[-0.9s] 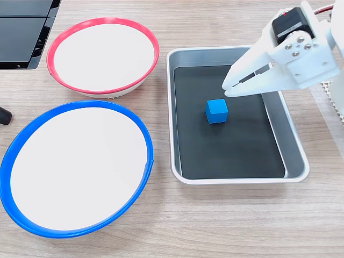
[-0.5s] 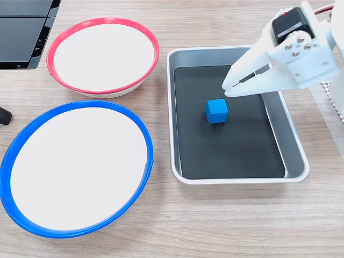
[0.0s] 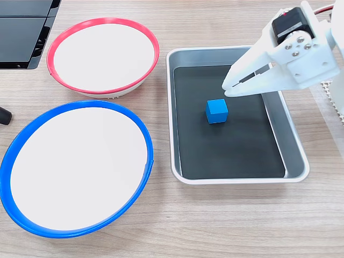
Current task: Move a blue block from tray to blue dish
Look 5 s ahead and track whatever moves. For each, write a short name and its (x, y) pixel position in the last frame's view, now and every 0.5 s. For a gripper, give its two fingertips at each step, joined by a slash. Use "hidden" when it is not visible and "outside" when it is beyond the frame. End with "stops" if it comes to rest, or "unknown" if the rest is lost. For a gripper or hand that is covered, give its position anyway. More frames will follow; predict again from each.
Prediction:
blue block: (217, 111) (217, 111) (217, 111) (217, 111) (217, 111) (217, 111) (209, 111) (106, 104) (85, 182) stops
white robot gripper: (224, 88)/(226, 95) (224, 88)/(226, 95) (216, 83)/(220, 99) (209, 79)/(214, 104) (206, 79)/(212, 111) (216, 102)/(228, 131) (207, 104)/(212, 124) (106, 101)/(101, 122) (86, 171)/(69, 190) (128, 100)/(133, 112) (188, 90)/(191, 98)

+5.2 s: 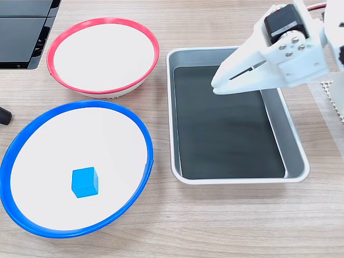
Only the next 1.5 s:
white robot gripper: (212, 85)/(214, 92) (224, 90)/(226, 97) stops

